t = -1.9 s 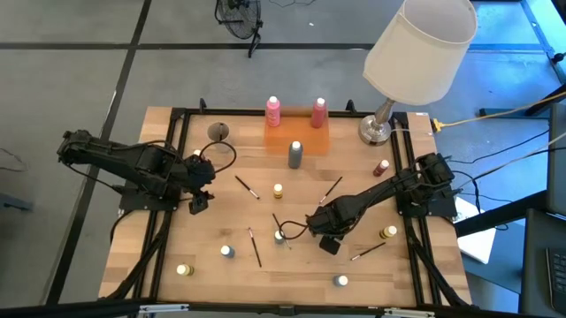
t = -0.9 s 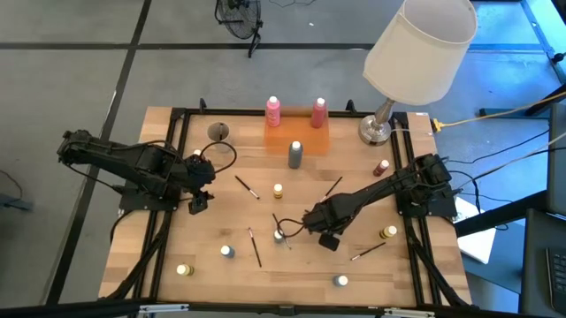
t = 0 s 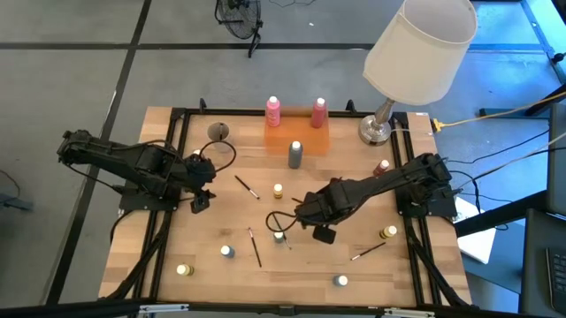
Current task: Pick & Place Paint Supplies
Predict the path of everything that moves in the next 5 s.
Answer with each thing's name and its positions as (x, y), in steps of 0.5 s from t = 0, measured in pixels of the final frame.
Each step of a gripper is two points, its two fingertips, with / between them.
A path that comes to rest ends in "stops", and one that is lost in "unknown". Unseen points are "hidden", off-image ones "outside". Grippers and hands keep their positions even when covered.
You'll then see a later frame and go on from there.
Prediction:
black-handled paintbrush: (310, 207) (302, 207) (285, 197) (268, 188) (254, 175) (249, 167) (250, 161) (251, 159) (250, 161) stops
robot's left gripper: (213, 183)/(216, 196) (234, 189)/(234, 203) (237, 171)/(237, 189) (227, 145)/(232, 162) (228, 149)/(230, 162) (225, 143)/(227, 153) (233, 152)/(236, 163) (242, 153)/(243, 164) (251, 152)/(251, 164) (256, 152)/(255, 164) (258, 154)/(257, 161)
robot's right gripper: (329, 214)/(329, 214) (321, 214)/(321, 214) (302, 223)/(302, 223) (283, 204)/(283, 204) (267, 195)/(267, 195) (260, 190)/(260, 190) (263, 181)/(263, 181) (259, 184)/(259, 184) stops

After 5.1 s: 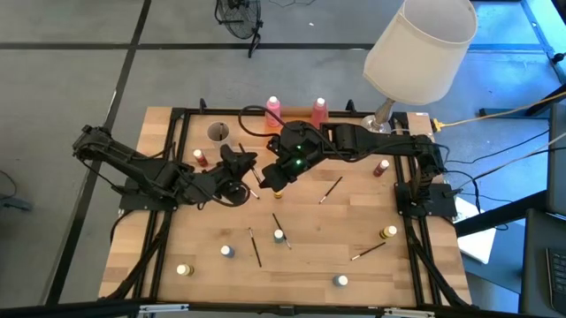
black-handled paintbrush: (250, 164) (249, 167) (245, 167) (238, 167) (209, 159) (178, 142) (172, 131) (181, 132) (192, 134) (203, 126) (209, 118)
robot's left gripper: (257, 154)/(256, 160) (256, 159)/(255, 159) (255, 159)/(255, 159) (244, 158)/(244, 159) (223, 156)/(223, 157) (199, 136)/(199, 137) (190, 128)/(191, 129) (192, 129)/(193, 130) (205, 131)/(206, 132) (212, 122)/(213, 122) (216, 113)/(217, 114)
robot's right gripper: (261, 187)/(261, 187) (261, 187)/(261, 187) (258, 186)/(262, 183) (254, 185)/(264, 176) (253, 173)/(265, 162) (251, 182)/(258, 163) (249, 180)/(252, 159) (250, 179)/(253, 158) (249, 175)/(253, 154) stops

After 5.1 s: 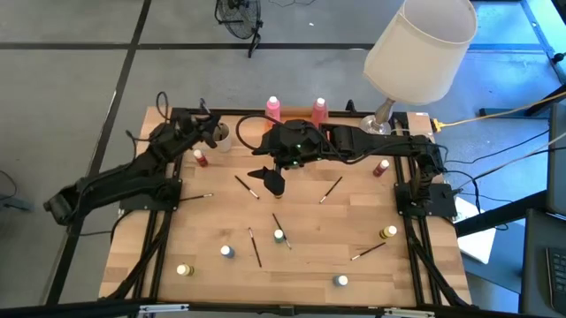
black-handled paintbrush: (210, 117) (213, 121) (216, 125) (218, 130) stops
robot's left gripper: (221, 115)/(221, 115) (226, 119)/(226, 119) (222, 115)/(224, 117) (220, 114)/(224, 117) (213, 108)/(218, 112) (218, 127)/(219, 133) (225, 141)/(224, 146) (227, 146)/(226, 150) (228, 151)/(227, 154) (229, 157)/(228, 161) (230, 160)/(228, 164)
robot's right gripper: (248, 174)/(252, 154) (250, 175)/(254, 155) (251, 174)/(255, 154) (251, 172)/(256, 152) (251, 173)/(255, 153) (254, 174)/(262, 157) (282, 161)/(298, 151) (293, 149)/(310, 140) (292, 147)/(308, 138) (291, 147)/(307, 138) (289, 151)/(305, 141)

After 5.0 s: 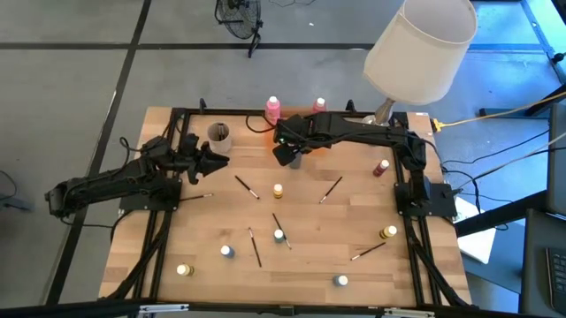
robot's right gripper: (289, 151)/(305, 141) (288, 150)/(304, 141) (287, 155)/(302, 145) (287, 155)/(302, 144) (285, 153)/(300, 144) (286, 153)/(302, 145) (286, 154)/(302, 145) (288, 154)/(301, 146) (289, 155)/(300, 148) (288, 157)/(298, 151) (286, 158)/(297, 152)

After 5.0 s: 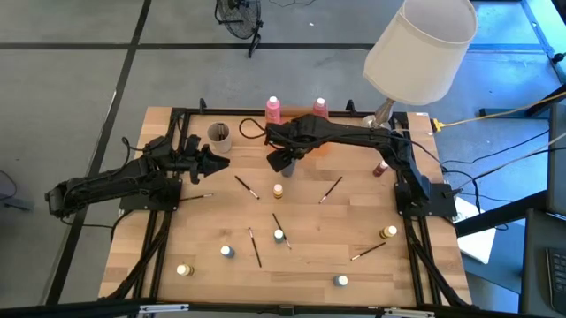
large gray paint bottle: (288, 162) (286, 153) (288, 135) (291, 121) (294, 117) (295, 118) (294, 114) stops
robot's right gripper: (286, 158)/(297, 152) (283, 149)/(294, 142) (287, 133)/(298, 126) (289, 113)/(299, 107) (293, 112)/(303, 105) (294, 114)/(304, 107) (294, 109)/(303, 103) stops

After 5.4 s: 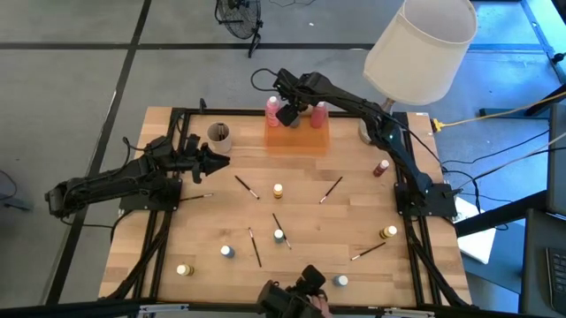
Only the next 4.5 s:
robot's left gripper: (231, 159)/(230, 163) (231, 158)/(230, 162) (231, 158)/(230, 162) (231, 159)/(230, 163) (231, 160)/(230, 164) (231, 160)/(230, 164) (231, 160)/(230, 164) (231, 159)/(230, 163) (230, 152)/(229, 156) (227, 168)/(222, 177)
robot's right gripper: (292, 112)/(300, 104) (291, 112)/(299, 104) (290, 116)/(299, 107) (290, 117)/(299, 107) (292, 111)/(302, 101) (293, 111)/(303, 101) (294, 101)/(305, 90) (282, 124)/(290, 111) (282, 138)/(289, 124) (283, 145)/(292, 133)

